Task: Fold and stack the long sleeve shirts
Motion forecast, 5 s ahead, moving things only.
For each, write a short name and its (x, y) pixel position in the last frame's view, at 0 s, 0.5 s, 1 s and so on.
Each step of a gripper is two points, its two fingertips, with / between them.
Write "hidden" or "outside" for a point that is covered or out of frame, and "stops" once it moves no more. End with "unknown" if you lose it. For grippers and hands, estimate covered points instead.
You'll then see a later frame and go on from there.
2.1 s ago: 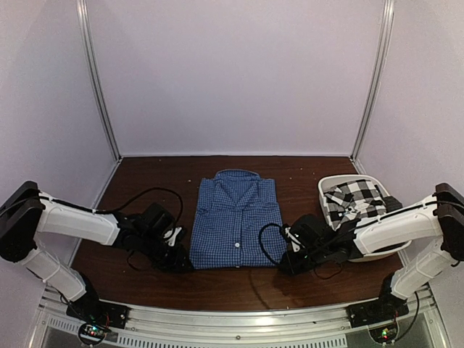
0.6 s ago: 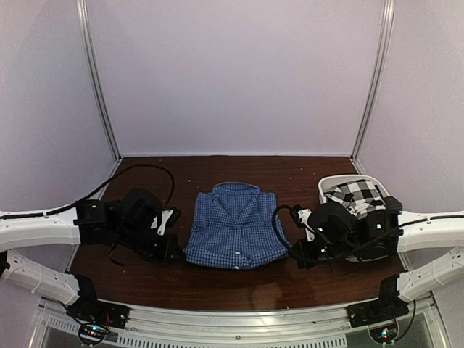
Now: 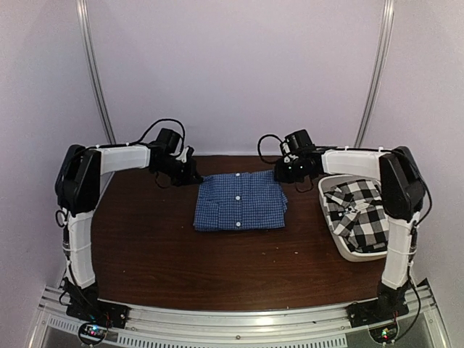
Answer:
robot's left gripper: (203, 182)/(203, 182) (204, 186)/(204, 186) (189, 178)/(197, 173) (192, 182)/(199, 179) (206, 187)/(211, 185) (198, 180)/(205, 177) (187, 197)/(197, 192) (190, 207)/(201, 202) (196, 209)/(205, 205) (200, 205)/(207, 202) (203, 205)/(204, 205)
robot's right gripper: (276, 177)/(276, 177) (275, 188)/(275, 188) (276, 178)/(284, 179) (258, 183)/(266, 182) (257, 186)/(264, 186) (261, 184)/(270, 184) (262, 193)/(272, 192) (265, 211)/(274, 210) (270, 222)/(279, 221) (270, 224)/(279, 223) (273, 221)/(282, 220)

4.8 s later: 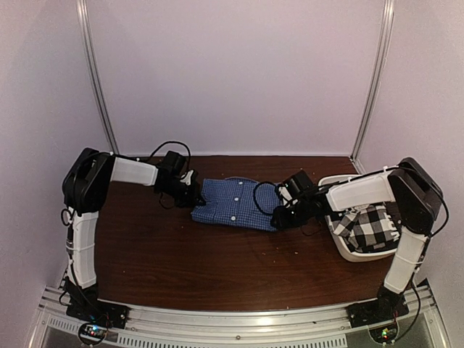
blue checked shirt: (238, 204) (230, 207) (200, 203) (170, 173) (190, 171) (221, 212) (229, 222) (231, 225) (231, 222) (232, 226) (232, 226)
robot's left gripper: (205, 205)/(205, 204) (194, 200)/(194, 200) (169, 194)/(169, 193) (167, 143)/(168, 143) (192, 162)/(193, 162) (236, 207)/(240, 207) (220, 200)/(230, 199) (181, 196)/(194, 195) (190, 214)/(194, 214) (190, 243)/(199, 241) (184, 215)/(192, 213)
robot's right gripper: (271, 224)/(280, 223) (265, 201)/(275, 200) (229, 207)/(234, 206) (173, 204)/(177, 204) (186, 207)/(191, 209) (244, 201)/(254, 204) (268, 222)/(283, 226) (269, 241)/(283, 244) (269, 226)/(276, 228) (262, 209)/(272, 209) (265, 200)/(275, 199)

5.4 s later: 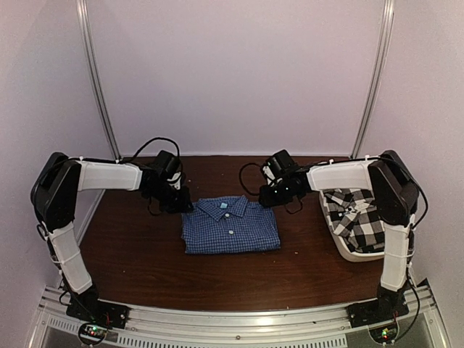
blue checked shirt: (231, 226) (231, 226) (231, 226) (232, 224) (233, 222) (233, 222) (233, 222) (233, 222) (231, 219) (190, 194) (166, 184)
robot's left gripper: (187, 210)/(193, 209) (180, 212)/(189, 211) (186, 212)/(187, 212) (191, 204)/(191, 204) (195, 206)/(198, 206) (179, 202)/(191, 198) (182, 224)/(195, 221) (189, 227)/(196, 226) (191, 216)/(192, 216) (155, 183)/(155, 183) (128, 177)/(129, 177)
robot's right gripper: (260, 202)/(269, 200) (261, 206)/(268, 205) (262, 207)/(264, 207) (270, 196)/(270, 196) (275, 206)/(281, 205) (261, 200)/(274, 197) (258, 225)/(270, 222) (258, 221)/(270, 219) (259, 211)/(271, 209) (262, 199)/(275, 197) (265, 194)/(278, 192)

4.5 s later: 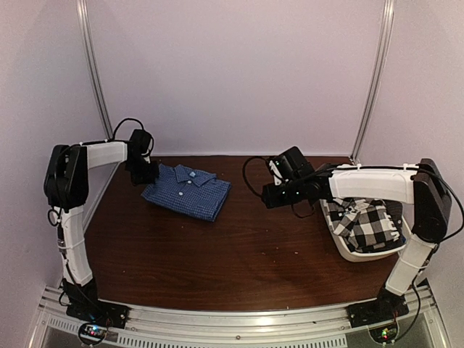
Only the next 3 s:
blue checked shirt: (187, 191) (165, 183) (151, 178) stops
robot's left gripper: (153, 182)/(153, 182) (127, 178)/(127, 178) (114, 177)/(123, 176) (109, 162)/(131, 157) (153, 160)/(176, 157) (191, 166)/(215, 167) (192, 173)/(216, 174)
robot's right gripper: (262, 198)/(275, 196) (266, 194)/(279, 192) (264, 193)/(279, 190) (258, 190)/(285, 187) (264, 174)/(292, 174) (278, 165)/(305, 168) (282, 165)/(309, 168)

